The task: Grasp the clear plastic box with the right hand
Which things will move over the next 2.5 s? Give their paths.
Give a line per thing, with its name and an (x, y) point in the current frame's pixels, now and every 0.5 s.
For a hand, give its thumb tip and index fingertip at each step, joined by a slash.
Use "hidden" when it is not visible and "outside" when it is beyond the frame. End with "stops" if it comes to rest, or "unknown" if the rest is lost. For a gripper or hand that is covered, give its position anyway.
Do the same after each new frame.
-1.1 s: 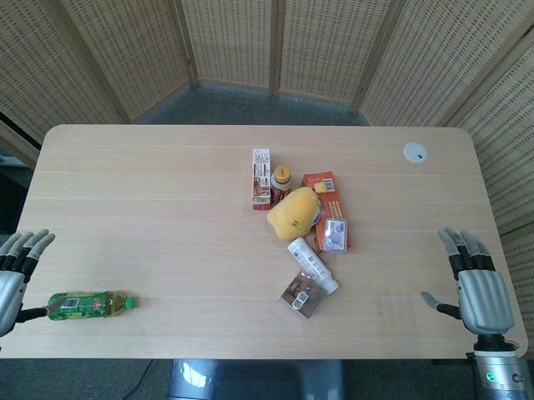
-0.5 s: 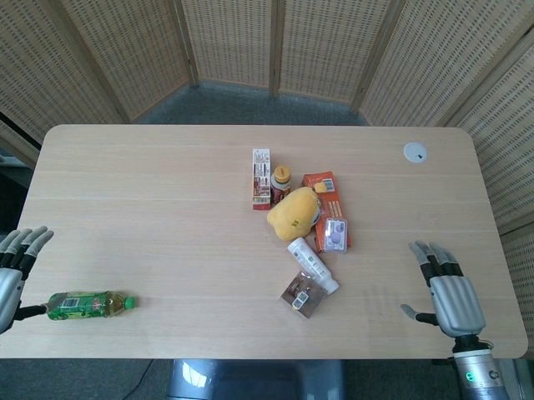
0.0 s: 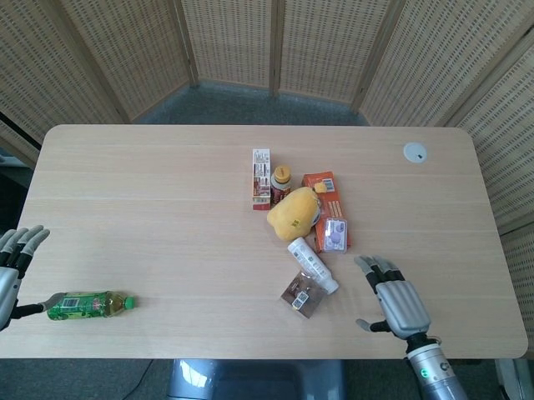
clear plastic box: (304, 294) (304, 294) (304, 293) (303, 290) (302, 287) (278, 269)
right robot hand: (357, 321)/(355, 258) (312, 331)/(311, 269) (298, 317)/(301, 258) (293, 310)/(298, 255) (292, 306)/(297, 262) (269, 292)/(273, 240)

